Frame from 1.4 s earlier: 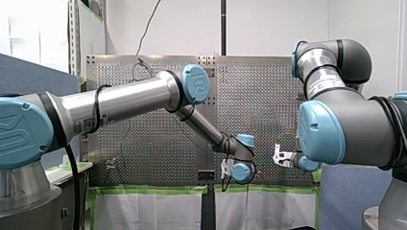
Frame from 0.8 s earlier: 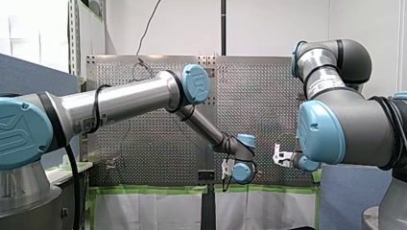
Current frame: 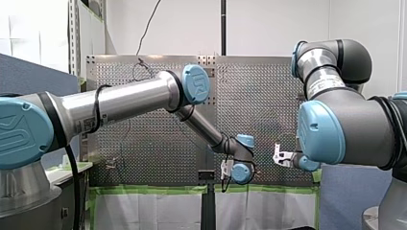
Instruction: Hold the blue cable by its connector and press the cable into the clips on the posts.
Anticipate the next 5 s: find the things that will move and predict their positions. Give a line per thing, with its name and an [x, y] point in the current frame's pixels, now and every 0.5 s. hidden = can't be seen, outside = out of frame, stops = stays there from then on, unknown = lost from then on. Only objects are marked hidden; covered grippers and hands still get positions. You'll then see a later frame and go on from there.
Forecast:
blue cable: [189, 132] [189, 131] [188, 130] [187, 129] [187, 128] [187, 128] [187, 128] [187, 127] [187, 126] [187, 125] [190, 120]
robot's left gripper: [251, 167] [250, 159] [240, 152] [233, 149] [228, 144] [225, 132] [219, 121] [213, 110] [205, 100] [194, 96] [191, 119]
robot's right gripper: [284, 157] [285, 157] [284, 156] [284, 156] [283, 157] [282, 157] [282, 156] [283, 150] [280, 138] [279, 139] [278, 128]

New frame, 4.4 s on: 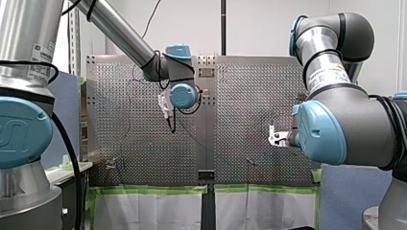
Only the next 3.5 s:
blue cable: [187, 126] [189, 121] [192, 119] stops
robot's left gripper: [195, 93] [192, 114] [186, 133] stops
robot's right gripper: [279, 139] [278, 131] [276, 122] stops

